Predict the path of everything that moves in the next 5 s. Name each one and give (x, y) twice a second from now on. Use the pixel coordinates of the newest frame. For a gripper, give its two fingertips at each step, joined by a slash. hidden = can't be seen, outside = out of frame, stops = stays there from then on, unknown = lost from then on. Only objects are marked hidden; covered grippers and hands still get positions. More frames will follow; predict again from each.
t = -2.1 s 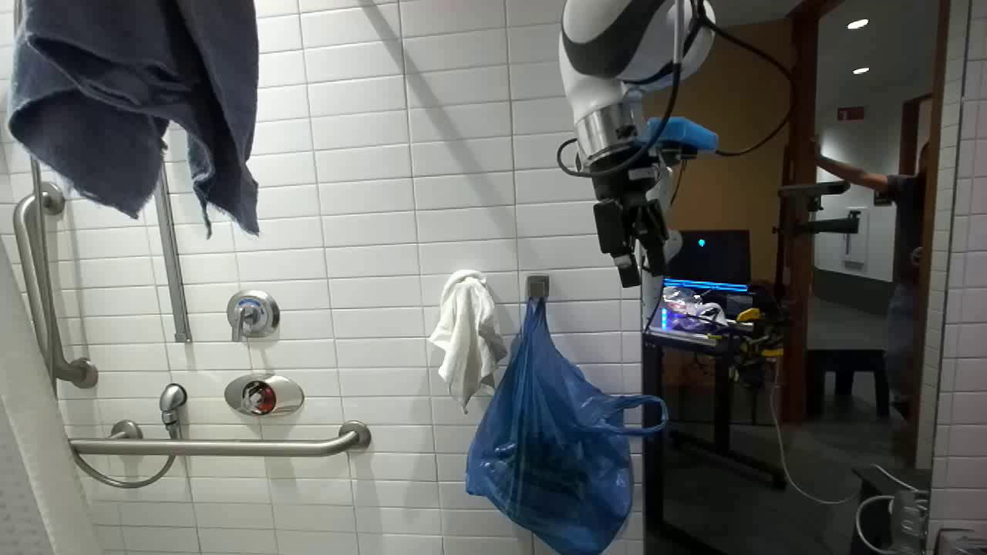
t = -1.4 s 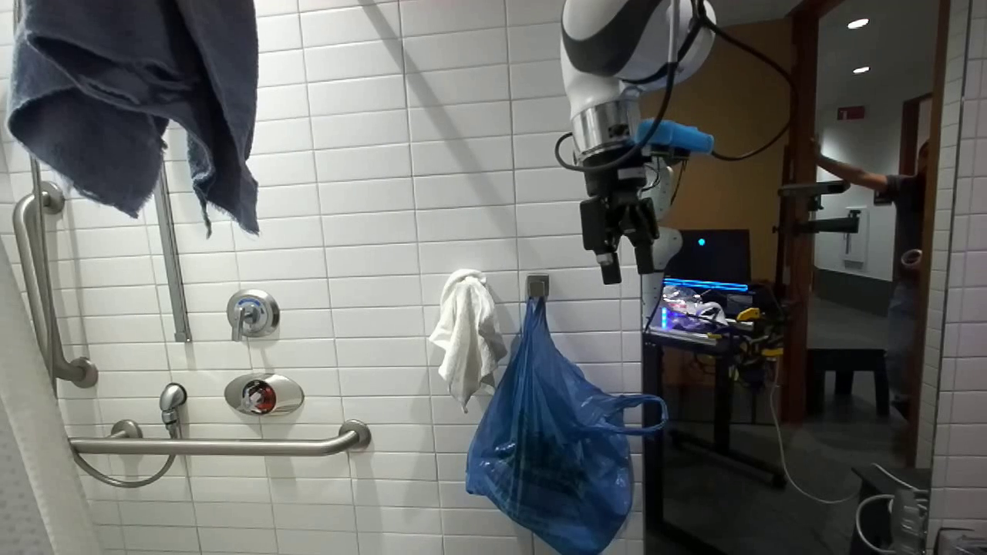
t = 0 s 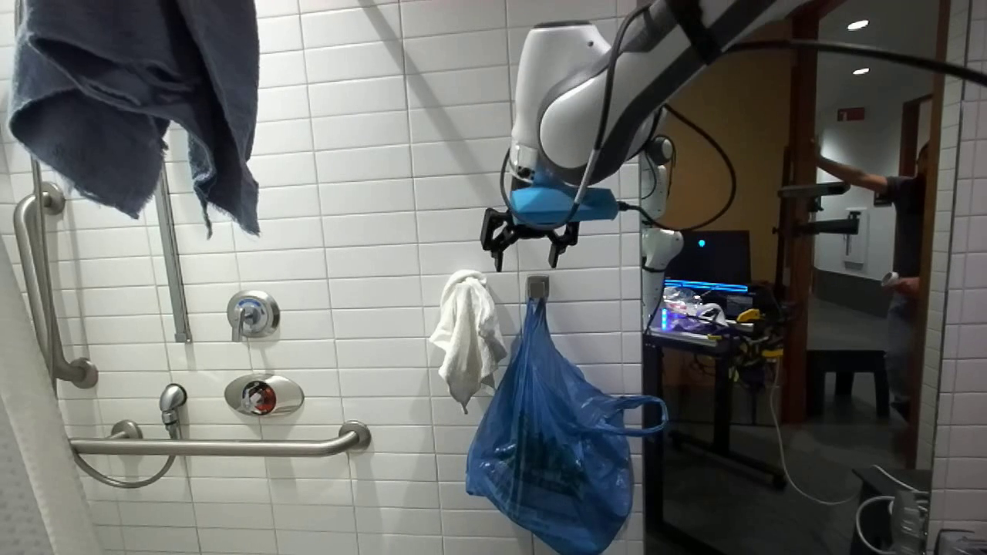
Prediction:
gripper: (549, 266)/(499, 270) (541, 270)/(492, 276) (542, 270)/(495, 276) (536, 278)/(490, 286) (537, 277)/(490, 285) (536, 277)/(490, 286) (511, 279)/(461, 287) (489, 292)/(434, 297) (486, 299)/(433, 303) (489, 306)/(439, 313) (494, 312)/(449, 319)

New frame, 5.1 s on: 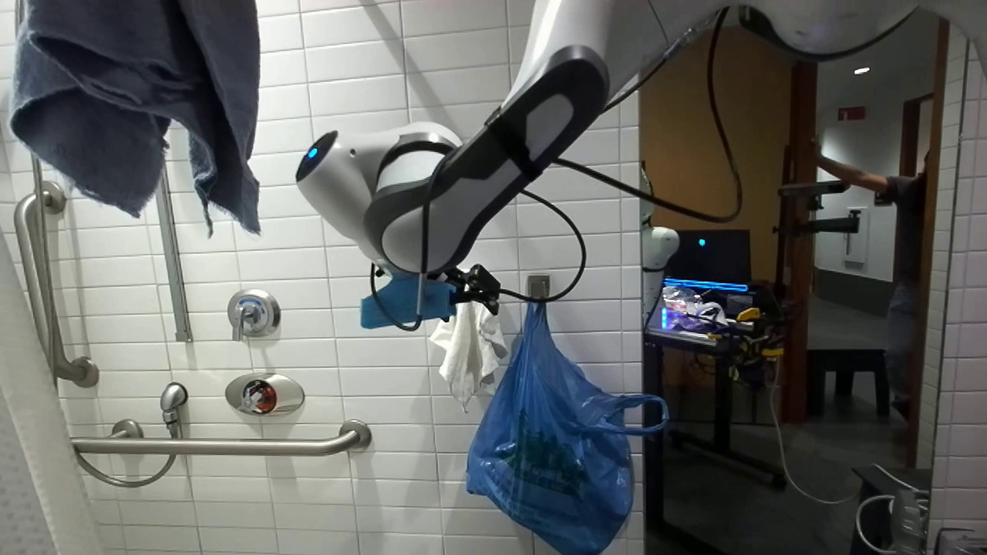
gripper: (495, 311)/(451, 318) (503, 305)/(462, 310) (498, 310)/(459, 316) (492, 312)/(453, 318) (492, 312)/(453, 318) (492, 312)/(454, 318) (497, 311)/(458, 317) (508, 319)/(472, 324) (513, 321)/(478, 322) (498, 319)/(465, 315) (482, 323)/(468, 321)

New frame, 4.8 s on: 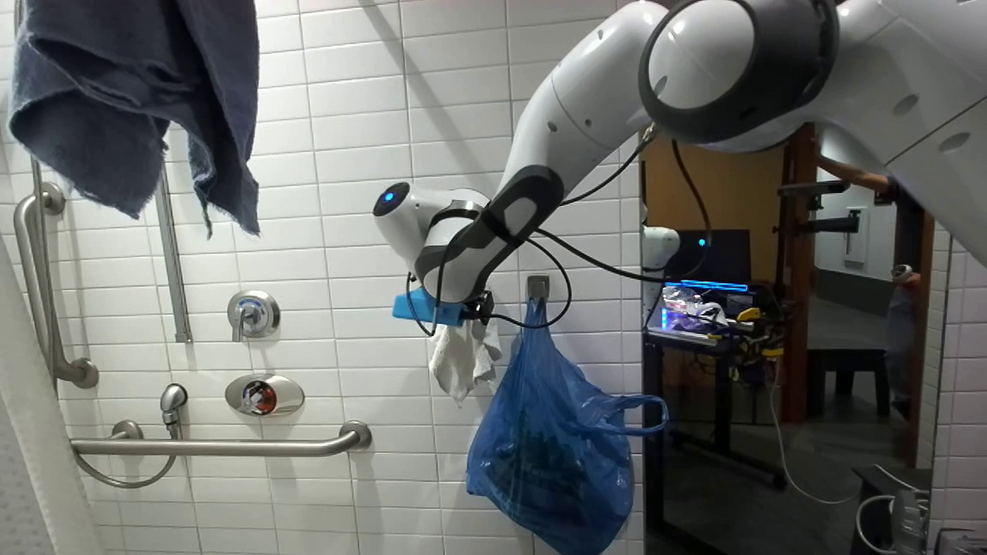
white towel: (464, 336) (467, 336) (470, 331) (467, 334) (468, 333) (476, 323) (498, 315) (515, 292) (570, 260) (601, 253) (620, 254)
gripper: (488, 321)/(465, 317) (476, 324)/(473, 324) (481, 313)/(479, 312) (480, 291)/(477, 291) (482, 280)/(479, 279) (507, 267)/(504, 267) (516, 254)/(514, 253) (530, 218)/(527, 217) (581, 190)/(579, 189) (609, 159)/(607, 157) (629, 194)/(627, 193)

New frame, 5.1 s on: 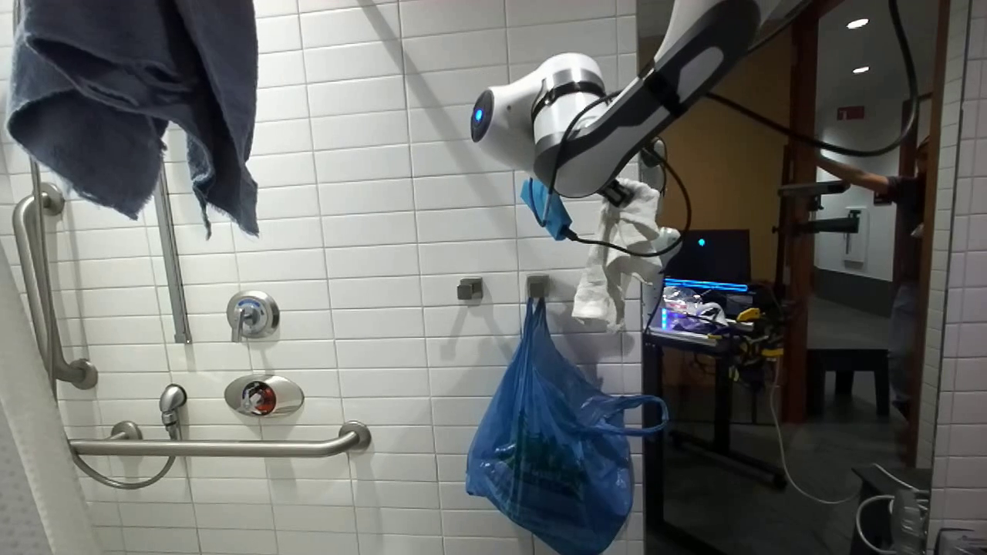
white towel: (623, 254) (629, 259) (609, 307) (623, 324) (639, 332) (655, 337) (646, 351) (640, 369) (660, 372) (681, 375) (693, 372)
gripper: (631, 198)/(630, 196) (633, 201)/(631, 200) (621, 251)/(619, 250) (635, 276)/(632, 275) (652, 273)/(650, 271) (669, 283)/(667, 282) (660, 297)/(657, 296) (657, 308)/(654, 307) (691, 321)/(688, 320) (723, 336)/(720, 334) (727, 323)/(725, 321)

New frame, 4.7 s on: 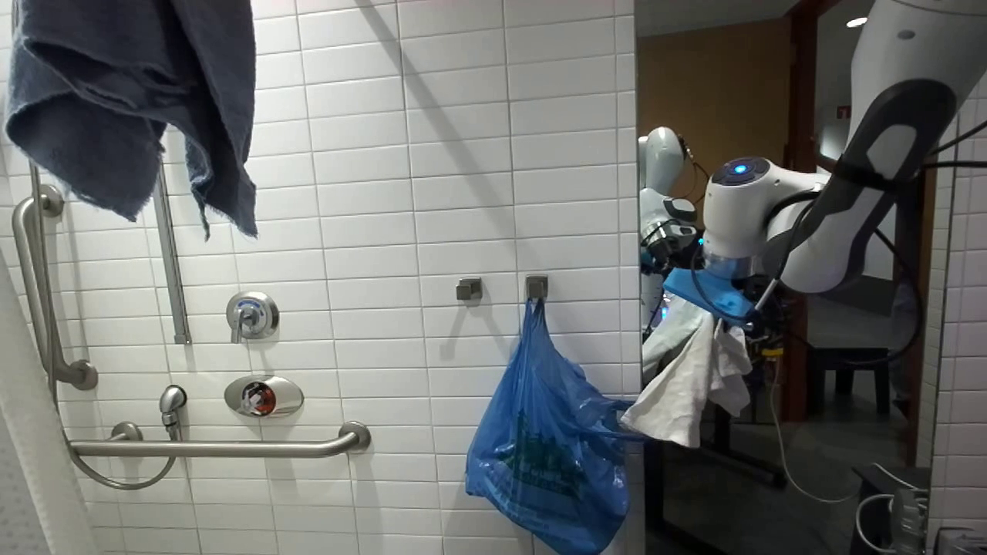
white towel: (691, 376) (694, 368) (697, 365) (697, 365) (697, 365) (698, 363) (715, 326) (734, 289) (787, 257) (760, 319) (765, 372)
gripper: (727, 330)/(724, 328) (728, 317)/(725, 315) (727, 309)/(725, 307) (727, 309)/(725, 307) (727, 309)/(725, 307) (728, 310)/(725, 308) (736, 286)/(733, 284) (751, 228)/(748, 227) (804, 194)/(801, 192) (785, 256)/(783, 254) (771, 302)/(768, 301)

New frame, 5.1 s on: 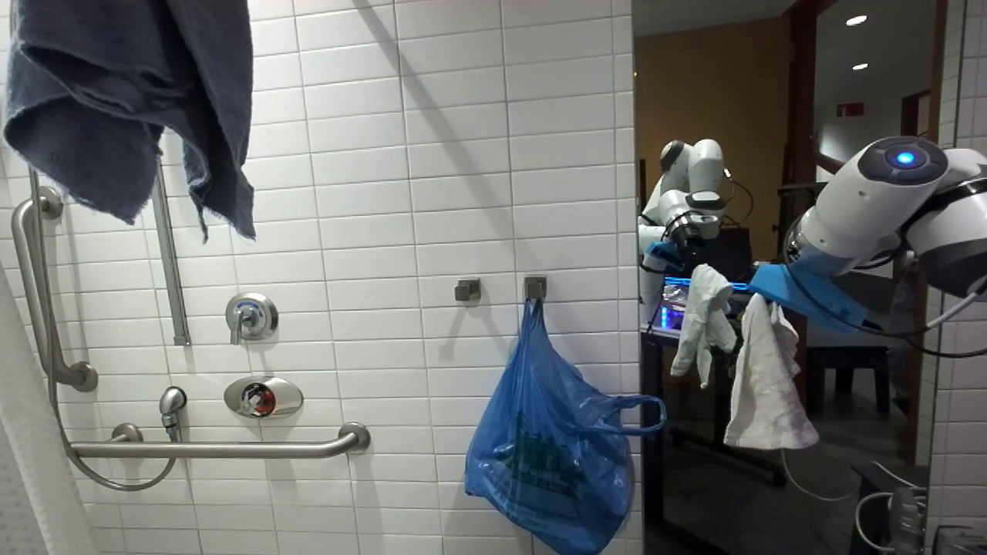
white towel: (767, 379) (766, 370) (765, 360) (764, 350) (753, 332) (757, 319) (761, 313) (764, 306) (767, 299) (773, 286) (781, 268)
gripper: (771, 306)/(768, 305) (771, 323)/(768, 322) (770, 301)/(767, 300) (768, 281)/(766, 281) (762, 265)/(759, 264) (763, 247)/(760, 247) (763, 243)/(760, 243) (764, 235)/(761, 235) (766, 227)/(764, 227) (769, 221)/(767, 221) (782, 202)/(780, 201)

